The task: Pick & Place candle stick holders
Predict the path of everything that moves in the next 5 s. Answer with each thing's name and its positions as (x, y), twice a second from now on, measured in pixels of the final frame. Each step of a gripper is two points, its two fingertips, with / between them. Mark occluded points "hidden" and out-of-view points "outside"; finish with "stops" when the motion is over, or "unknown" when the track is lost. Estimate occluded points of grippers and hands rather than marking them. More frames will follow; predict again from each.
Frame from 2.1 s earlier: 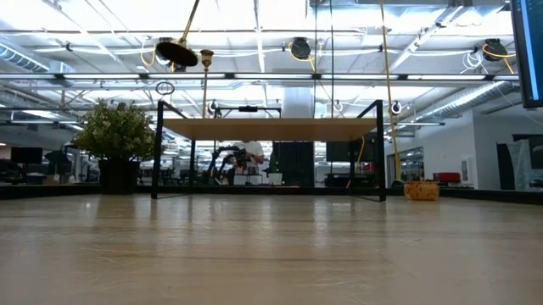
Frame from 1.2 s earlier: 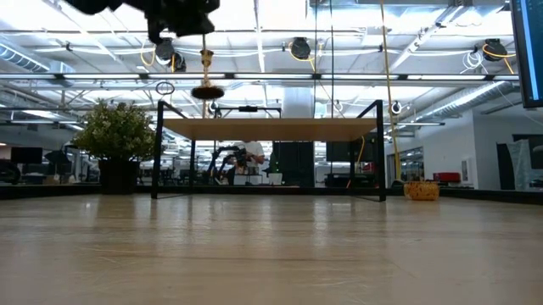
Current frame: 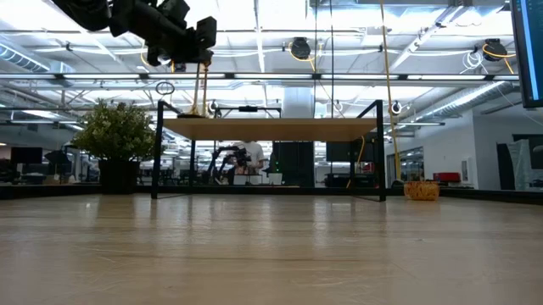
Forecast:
robot's left gripper: (210, 61)/(212, 60) (209, 65)/(210, 65) (207, 66)/(210, 65) (206, 66)/(210, 65) (201, 65)/(207, 63) (199, 59)/(212, 56) (197, 53)/(211, 49) (199, 53)/(212, 48) (198, 40)/(211, 34) (197, 17)/(211, 12) outside

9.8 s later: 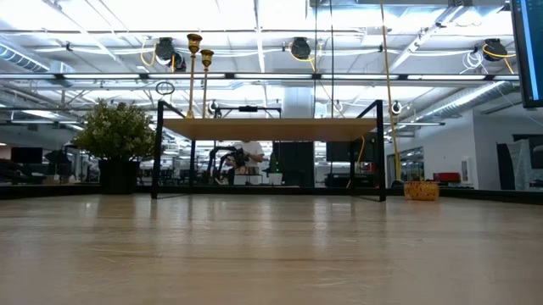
robot's left gripper: outside outside outside outside outside outside outside (224, 21)/(237, 1) (204, 22)/outside (203, 21)/outside (205, 17)/outside

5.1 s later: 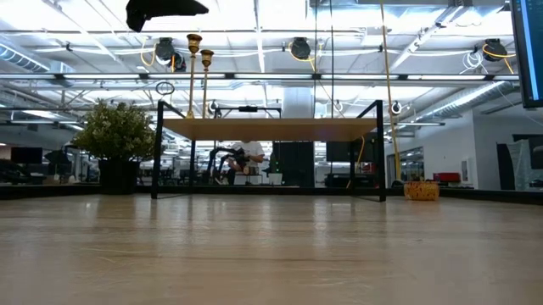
tall gold candlestick holder: hidden hidden (307, 86) (310, 90) (307, 93) (293, 88) (289, 86) (284, 83) (279, 81) (274, 83) (277, 71)
robot's left gripper: (210, 9)/outside outside outside (288, 9)/outside (322, 24)/outside (329, 27)/(340, 3) (334, 18)/(339, 4) (334, 15)/(335, 11) (335, 11)/(336, 7) (330, 22)/(332, 18) (327, 29)/(328, 25)
robot's right gripper: outside outside outside (333, 24)/(333, 25) (330, 22)/(329, 23) (322, 14)/(321, 15) (318, 4)/(318, 5) outside/(317, 12) outside/(319, 4) outside/(326, 7) outside/(339, 15)

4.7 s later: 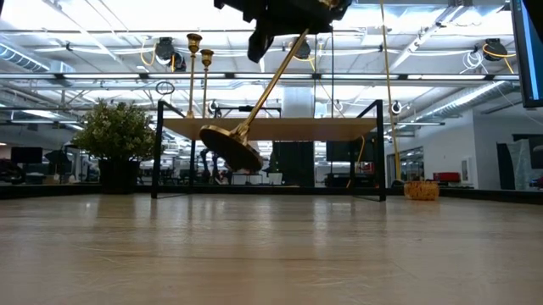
tall gold candlestick holder: (270, 86) (283, 61) (275, 46) (253, 51) (249, 64) (241, 68) stops
robot's left gripper: (328, 26)/(330, 22) (320, 18)/(321, 15) outside (258, 17)/(261, 16) (257, 35)/(259, 35) (251, 41)/(254, 42) (252, 49)/(256, 49) (249, 50)/(254, 50) (248, 48)/(254, 49) (245, 45)/(255, 47) (239, 40)/(248, 43)
robot's right gripper: outside/(331, 13) outside outside outside outside stops

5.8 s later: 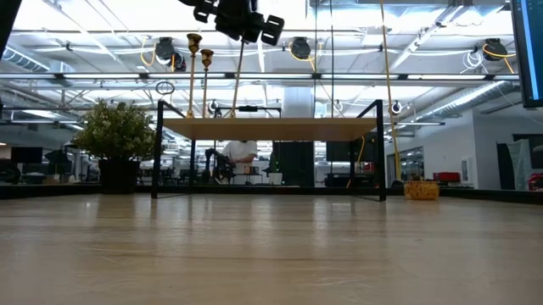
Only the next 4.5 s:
tall gold candlestick holder: (238, 69) (236, 70) (234, 70) (232, 70) (231, 70) (231, 70) stops
robot's left gripper: (240, 38)/(249, 41) (232, 36)/(247, 41) (231, 24)/(246, 30) (228, 22)/(243, 29) (228, 23)/(243, 29) (228, 22)/(243, 29) (228, 22)/(243, 29) (220, 20)/(243, 32) (220, 19)/(245, 31) (216, 12)/(243, 24)

